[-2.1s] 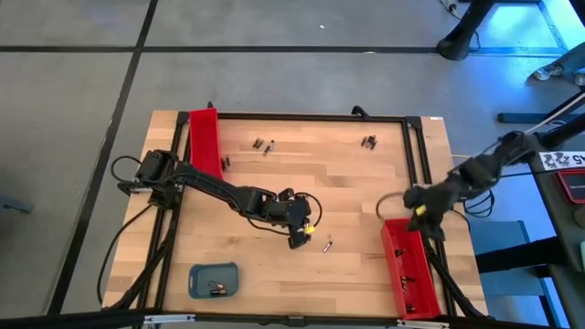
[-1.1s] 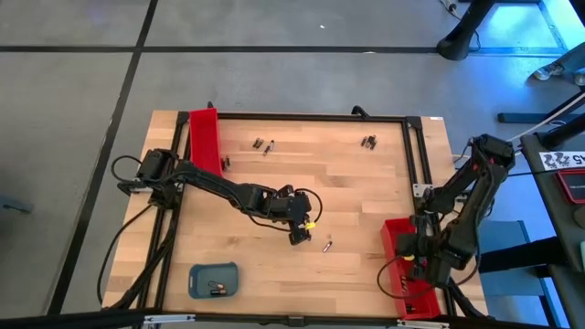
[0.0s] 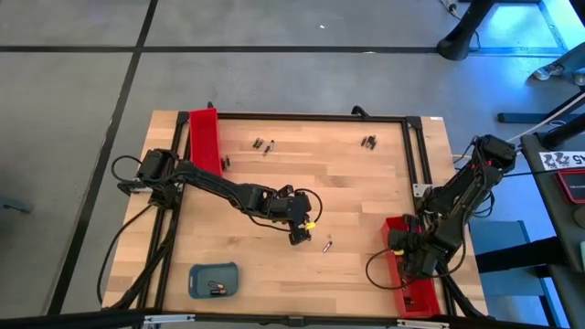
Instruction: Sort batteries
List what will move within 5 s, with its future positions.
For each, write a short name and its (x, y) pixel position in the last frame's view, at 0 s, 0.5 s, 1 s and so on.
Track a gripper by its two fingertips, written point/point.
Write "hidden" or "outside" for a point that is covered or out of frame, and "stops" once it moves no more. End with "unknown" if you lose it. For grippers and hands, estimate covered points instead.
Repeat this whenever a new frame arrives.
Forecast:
robot's left gripper: (309, 215)/(309, 216) (309, 215)/(309, 216) (309, 215)/(309, 216) (324, 203)/(324, 204) (296, 190)/(303, 198) (298, 189)/(306, 195) (305, 193)/(312, 201) (300, 195)/(307, 202) (295, 199)/(299, 204) (299, 199)/(304, 205) (304, 199)/(309, 206)
robot's right gripper: (393, 246)/(394, 244) (395, 249)/(396, 242) (404, 250)/(405, 242) (381, 221)/(383, 214) (354, 204)/(358, 199) (349, 195)/(354, 190) (347, 198)/(352, 193) (346, 204)/(351, 199) (346, 206)/(351, 201) (347, 209)/(352, 204) (348, 215)/(352, 210)

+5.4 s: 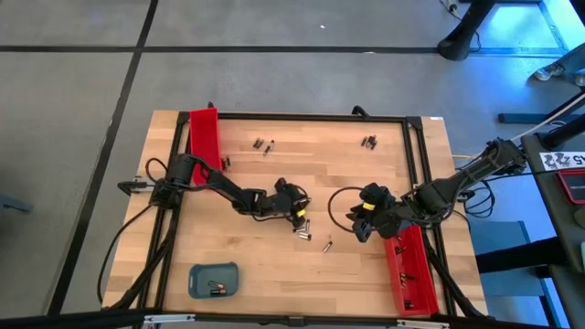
black and copper battery: (223, 164) (223, 164) (223, 164) (223, 164) hidden hidden (223, 164) (225, 164) (232, 162) (239, 161) (245, 160)
black and copper battery: (228, 162) (228, 162) (228, 162) (228, 162) hidden hidden (228, 162) (228, 161) (235, 160) (243, 158) (250, 157)
robot's left gripper: (304, 202)/(306, 206) (303, 206)/(303, 207) (304, 204)/(304, 205) (296, 187)/(297, 188) (239, 156)/(240, 157) (211, 159)/(212, 160) (209, 148)/(210, 149) (209, 148)/(210, 149) (213, 149)/(213, 150) stops
robot's right gripper: (347, 215)/(351, 210) (345, 216)/(349, 211) (345, 213)/(349, 208) (344, 209)/(348, 203) (344, 206)/(348, 200) (344, 208)/(348, 201) (342, 208)/(345, 202) stops

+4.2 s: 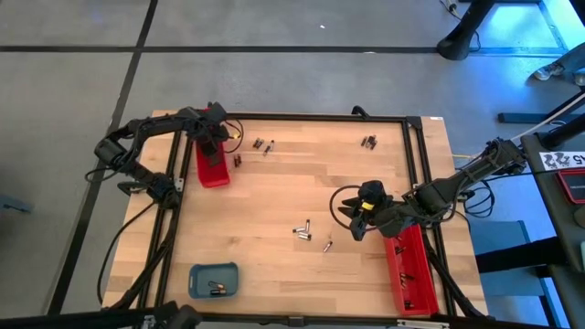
black and copper battery: (236, 162) (241, 160) (247, 159) (250, 158) (250, 158) (250, 158) hidden hidden hidden (250, 158) (250, 158)
black and copper battery: (239, 159) (246, 158) (252, 157) (256, 156) (256, 156) (256, 156) hidden hidden hidden (256, 156) (256, 156)
robot's left gripper: (210, 150)/(211, 152) (216, 146)/(217, 147) (217, 151)/(217, 153) (217, 153)/(217, 156) (215, 150)/(216, 158) (219, 128)/(223, 137) (274, 161)/(276, 172) (292, 184)/(297, 193) (279, 139)/(288, 143) (270, 142)/(278, 145) (271, 146)/(273, 147)

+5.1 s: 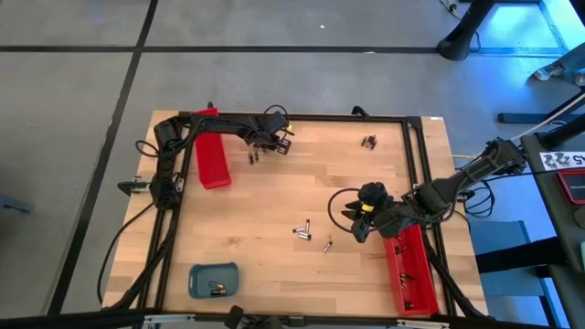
robot's left gripper: (272, 147)/(273, 147) (277, 143)/(278, 144) (276, 132)/(276, 133) (228, 140)/(229, 140) (215, 151)/(215, 152) (212, 156)/(212, 156) (215, 152)/(215, 153) (216, 157)/(216, 159) (210, 154)/(212, 162) (217, 139)/(222, 146) (242, 159)/(245, 164)
robot's right gripper: (342, 212)/(346, 206) (342, 213)/(346, 207) (342, 211)/(346, 205) (342, 204)/(346, 198) (342, 206)/(346, 200) (340, 207)/(344, 201) (339, 207)/(343, 202) (337, 208)/(341, 202) (338, 208)/(341, 202) (340, 223)/(342, 215) (339, 242)/(337, 235)

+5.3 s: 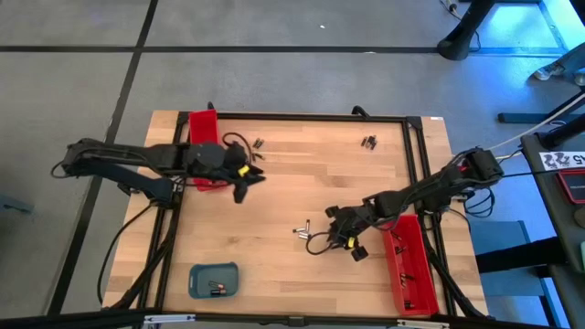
silver and black battery: (327, 247) (327, 247) (327, 247) (327, 246) (325, 243) (323, 226) (311, 203) (301, 191) (299, 194) stops
robot's left gripper: (264, 172)/(265, 178) (276, 191)/(278, 195) (275, 191)/(278, 195) (274, 189)/(277, 192) (274, 189)/(277, 192) (275, 181)/(278, 186) (286, 183)/(286, 196) (297, 184)/(297, 195) (301, 189)/(302, 197) (303, 199)/(303, 201) (301, 202)/(302, 203)
robot's right gripper: (332, 249)/(329, 242) (333, 259)/(329, 253) (334, 257)/(325, 246) (334, 250)/(327, 241) (331, 245)/(330, 244) (323, 227)/(323, 225) (317, 199)/(317, 197) (304, 194)/(305, 192) (303, 194)/(303, 193) (303, 197)/(303, 195) (298, 197)/(301, 189)

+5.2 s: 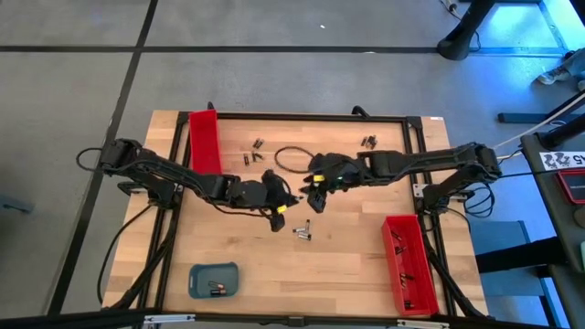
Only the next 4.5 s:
silver and black battery: (302, 197) hidden hidden hidden hidden hidden hidden hidden hidden (207, 184)
robot's left gripper: (298, 199)/(298, 200) (242, 167)/(243, 169) (206, 137)/(207, 138) (205, 155)/(205, 156) (205, 165)/(205, 166) (211, 162)/(211, 163) (209, 164)/(209, 165) (208, 166)/(209, 169) (202, 157)/(204, 167) (209, 139)/(215, 146)
robot's right gripper: (300, 189)/(304, 181) (326, 154)/(331, 147) (325, 158)/(329, 151) (323, 168)/(327, 160) (324, 172)/(328, 165) (324, 169)/(329, 162) (324, 169)/(329, 162) (324, 169)/(329, 162) (324, 169)/(329, 162) (322, 194)/(324, 186)

